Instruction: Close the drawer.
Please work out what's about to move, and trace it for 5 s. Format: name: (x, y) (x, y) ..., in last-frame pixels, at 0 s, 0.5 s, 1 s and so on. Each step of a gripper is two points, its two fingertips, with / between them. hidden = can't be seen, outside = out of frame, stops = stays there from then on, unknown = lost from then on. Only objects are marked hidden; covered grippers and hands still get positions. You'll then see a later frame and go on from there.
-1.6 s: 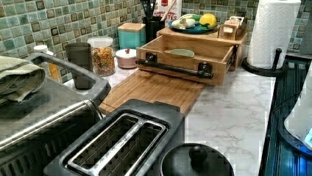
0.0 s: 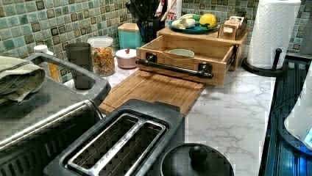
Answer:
wooden drawer with black handle: (186, 59) (186, 59) (186, 59) (186, 59) (186, 59) (189, 56) (194, 52) (198, 48) stops
black robot gripper: (144, 43)/(147, 42) (140, 57)/(143, 56) (137, 79)/(140, 78) (149, 86)/(153, 85) (156, 79)/(159, 78) (162, 69)/(165, 68) (170, 62)/(173, 62) (177, 57)/(180, 56) stops

